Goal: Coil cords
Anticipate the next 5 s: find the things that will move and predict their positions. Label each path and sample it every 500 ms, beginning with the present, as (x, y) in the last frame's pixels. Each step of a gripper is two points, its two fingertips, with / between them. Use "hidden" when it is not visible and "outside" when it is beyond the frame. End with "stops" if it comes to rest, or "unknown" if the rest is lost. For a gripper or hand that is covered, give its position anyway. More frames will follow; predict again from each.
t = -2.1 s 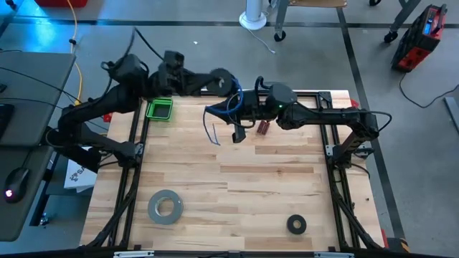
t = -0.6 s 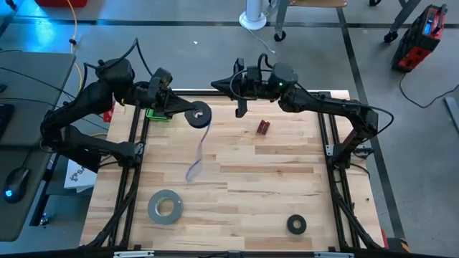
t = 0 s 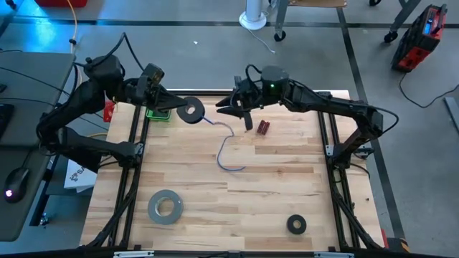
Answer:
black spool: (191, 110) (189, 105) (189, 104) (189, 103) (189, 103) (191, 87) (202, 90) (212, 92) (220, 91) (220, 95) (218, 110)
blue cord: (224, 143) (224, 142) (218, 141) (218, 140) (218, 140) (217, 135) (215, 131) (214, 128) (214, 123) (213, 123) (210, 125)
robot's left gripper: (187, 103)/(187, 103) (183, 99)/(183, 99) (184, 97)/(184, 97) (184, 96)/(184, 96) (184, 96)/(184, 96) (185, 84)/(185, 84) (196, 67)/(196, 67) (212, 80)/(212, 80) (214, 88)/(214, 88) (214, 83)/(214, 83) (215, 106)/(215, 106)
robot's right gripper: (217, 110)/(216, 106) (223, 125)/(221, 117) (217, 125)/(216, 117) (213, 125)/(213, 117) (212, 123)/(211, 119) (209, 121)/(209, 121) (206, 107)/(206, 106) (206, 98)/(206, 98) (208, 93)/(208, 93) (207, 95)/(207, 95) (209, 86)/(209, 86)

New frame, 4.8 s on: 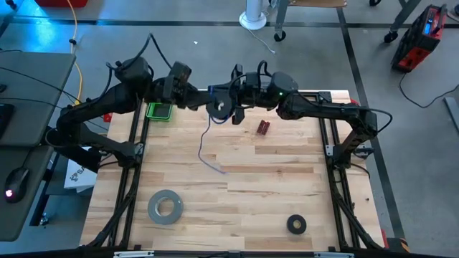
black spool: (219, 106) (216, 117) (199, 101) (189, 79) (184, 62) (183, 58) (178, 55) stops
blue cord: (210, 127) (209, 122) (213, 118) (214, 112) (213, 111) (208, 90) (210, 99) (209, 95) (207, 86) (209, 95) (210, 97)
robot's left gripper: (215, 98)/(215, 98) (211, 110)/(211, 110) (194, 95)/(194, 95) (181, 76)/(181, 76) (178, 60)/(178, 60) (177, 55)/(177, 55) (169, 53)/(169, 53) (167, 50)/(167, 50) (172, 54)/(172, 54) stops
robot's right gripper: (208, 89)/(208, 89) (210, 84)/(210, 84) (213, 76)/(213, 76) (212, 80)/(212, 80) (212, 81)/(212, 80) (210, 85)/(211, 80) (209, 93)/(210, 83) (207, 104)/(206, 93) (204, 95)/(206, 85) stops

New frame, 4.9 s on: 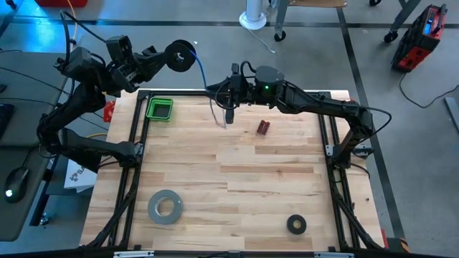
black spool: (180, 56) (180, 56) (179, 55) (191, 59) (207, 72) (210, 91) (207, 108) (198, 116) (191, 118) (181, 99) (180, 81)
blue cord: (210, 96) (210, 98) (210, 99) (207, 102) (203, 113) (205, 116) (204, 118) (201, 118) (199, 117) (204, 117) (203, 119)
robot's left gripper: (171, 53)/(171, 53) (170, 53)/(170, 53) (170, 53)/(170, 53) (181, 54)/(181, 54) (199, 65)/(199, 65) (208, 90)/(208, 90) (206, 101)/(206, 101) (192, 106)/(192, 106) (189, 113)/(189, 113) (178, 97)/(178, 97) (174, 78)/(174, 78)
robot's right gripper: (204, 93)/(205, 89) (205, 93)/(205, 88) (205, 92)/(205, 89) (201, 97)/(201, 97) (193, 106)/(193, 106) (193, 102)/(193, 102) (194, 99)/(194, 99) (196, 91)/(196, 91) (197, 88)/(197, 88) stops

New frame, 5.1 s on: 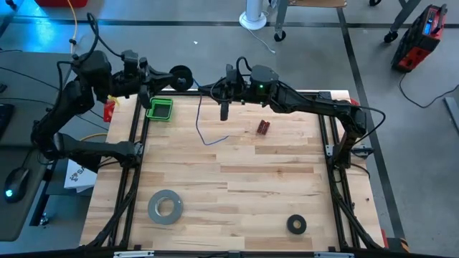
black spool: (181, 78) (181, 71) (181, 67) (181, 67) (181, 67) (181, 67) (181, 66) (181, 66) (181, 65) (181, 64) (187, 65)
blue cord: (202, 119) (201, 114) (199, 110) (201, 109) (205, 110) (202, 108) (203, 108) (203, 108) (204, 106) (202, 108) (199, 111)
robot's left gripper: (175, 76)/(175, 76) (177, 69)/(177, 69) (176, 66)/(176, 66) (175, 65)/(175, 65) (175, 65)/(175, 65) (175, 65)/(175, 65) (175, 64)/(175, 64) (175, 63)/(175, 63) (175, 63)/(175, 63) (175, 62)/(175, 62) (180, 61)/(180, 61)

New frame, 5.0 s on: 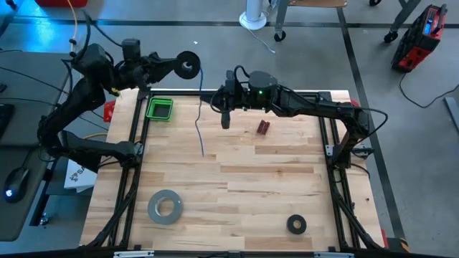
black spool: (187, 65) (204, 80) (207, 89) (201, 105) (192, 110) (189, 96) (187, 85) (189, 82) (189, 80) (189, 80) (195, 84)
blue cord: (199, 111) (189, 121) (188, 118) (197, 127) (213, 140) (213, 124) (212, 111) (205, 112) (212, 113) (210, 115) (202, 120)
robot's left gripper: (180, 61)/(180, 61) (199, 72)/(199, 72) (202, 83)/(202, 83) (200, 101)/(200, 101) (188, 103)/(188, 103) (185, 89)/(185, 89) (179, 77)/(179, 77) (182, 76)/(182, 76) stops
robot's right gripper: (201, 98)/(201, 98) (197, 100)/(197, 100) (197, 97)/(197, 97) (198, 89)/(198, 89) (203, 86)/(203, 86) (224, 93)/(225, 89) (215, 113)/(215, 105) (208, 116)/(207, 108) (209, 113)/(209, 105) (210, 113)/(210, 108) (210, 111)/(210, 110)

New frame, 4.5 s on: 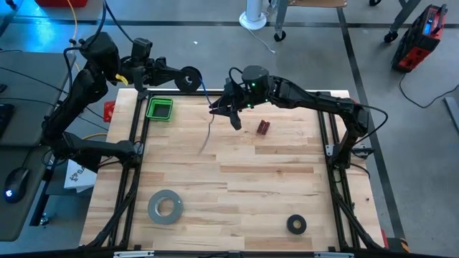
black spool: (189, 80) (195, 84) (202, 88) (207, 94) (205, 108) (198, 113) (191, 110) (191, 91) (192, 80) (191, 74) (185, 73)
blue cord: (210, 115) (202, 120) (195, 125) (188, 129) (184, 129) (184, 127) (191, 117) (199, 110) (201, 107) (208, 85) (203, 84)
robot's left gripper: (183, 73)/(183, 73) (183, 73)/(183, 73) (192, 69)/(192, 69) (204, 86)/(204, 86) (203, 101)/(203, 101) (194, 107)/(194, 107) (188, 106)/(188, 106) (188, 88)/(188, 88) (188, 78)/(188, 78) (187, 72)/(187, 72) (175, 74)/(175, 74)
robot's right gripper: (210, 113)/(210, 108) (210, 111)/(210, 110) (198, 117)/(198, 117) (191, 110)/(191, 109) (190, 106)/(190, 106) (192, 99)/(192, 99) (196, 92)/(196, 92) (205, 86)/(205, 86) (203, 91)/(203, 91) (204, 95)/(204, 92) (205, 98)/(205, 95)

